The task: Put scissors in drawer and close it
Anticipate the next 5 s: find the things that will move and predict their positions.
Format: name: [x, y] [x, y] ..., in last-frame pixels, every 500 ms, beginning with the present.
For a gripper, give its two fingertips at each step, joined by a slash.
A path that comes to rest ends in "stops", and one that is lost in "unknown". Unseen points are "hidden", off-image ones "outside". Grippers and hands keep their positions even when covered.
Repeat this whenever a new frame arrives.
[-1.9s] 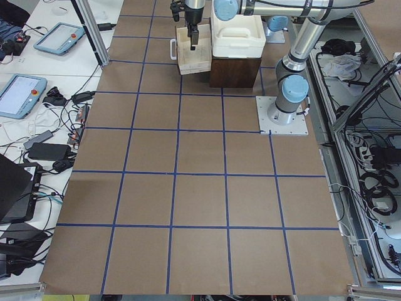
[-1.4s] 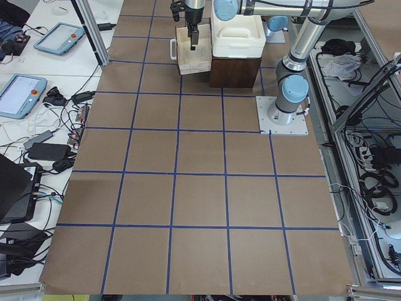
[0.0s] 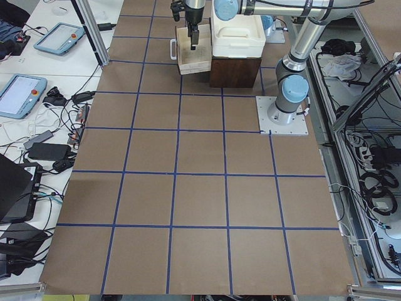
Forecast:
robot's right gripper: outside outside outside [203, 5]/[192, 4] [203, 7]/[192, 6] [202, 7]/[192, 6] [199, 8]/[195, 8] [198, 7]/[194, 6] outside outside [185, 10]/[180, 8]

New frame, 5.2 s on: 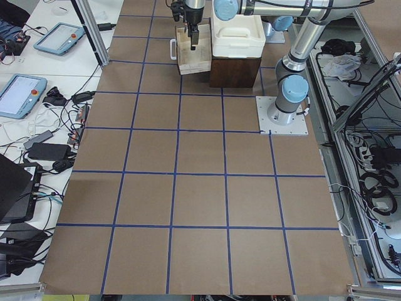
orange-handled scissors: [186, 26] [196, 39] [199, 47] [198, 48] stops
robot's left gripper: [193, 51]/[190, 39] [193, 51]/[190, 39] [193, 51]/[190, 39] [193, 51]/[190, 39] [193, 51]/[190, 39] [190, 51]/[186, 39] [172, 47]/[168, 34] [161, 46]/[158, 34] [160, 60]/[158, 49] [164, 69]/[163, 59] [170, 70]/[170, 60]
robot's right gripper: [189, 20]/[184, 19] [199, 37]/[193, 37] [202, 46]/[197, 46] [202, 49]/[197, 49] [199, 43]/[189, 43] [192, 14]/[177, 11] outside outside outside outside outside

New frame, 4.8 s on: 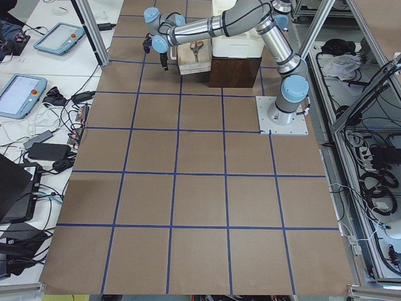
orange-handled scissors: [196, 50] [197, 49] [198, 49] [203, 48] [205, 47] hidden hidden hidden hidden hidden hidden
wooden drawer with white handle: [194, 49] [195, 49] [196, 48] [200, 47] [208, 46] [219, 46] [227, 45] stops
robot's left gripper: [168, 70]/[167, 61] [172, 68]/[172, 59] [174, 64]/[173, 55] [177, 58]/[176, 48] [183, 54]/[183, 44] [197, 55]/[197, 45] [205, 53]/[205, 44] [198, 52]/[197, 43] [185, 45]/[184, 36] [192, 31]/[191, 21] [206, 26]/[203, 17]

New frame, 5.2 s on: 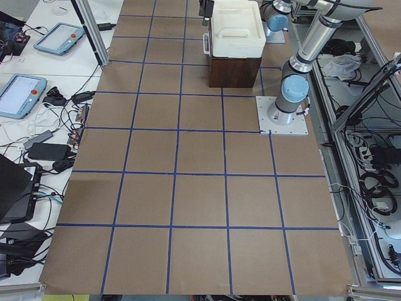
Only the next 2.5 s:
robot's left gripper: [204, 27]/[201, 17] [198, 31]/[196, 19] [194, 31]/[192, 17] [190, 32]/[189, 19] [189, 35]/[189, 23] [182, 29]/[183, 16]

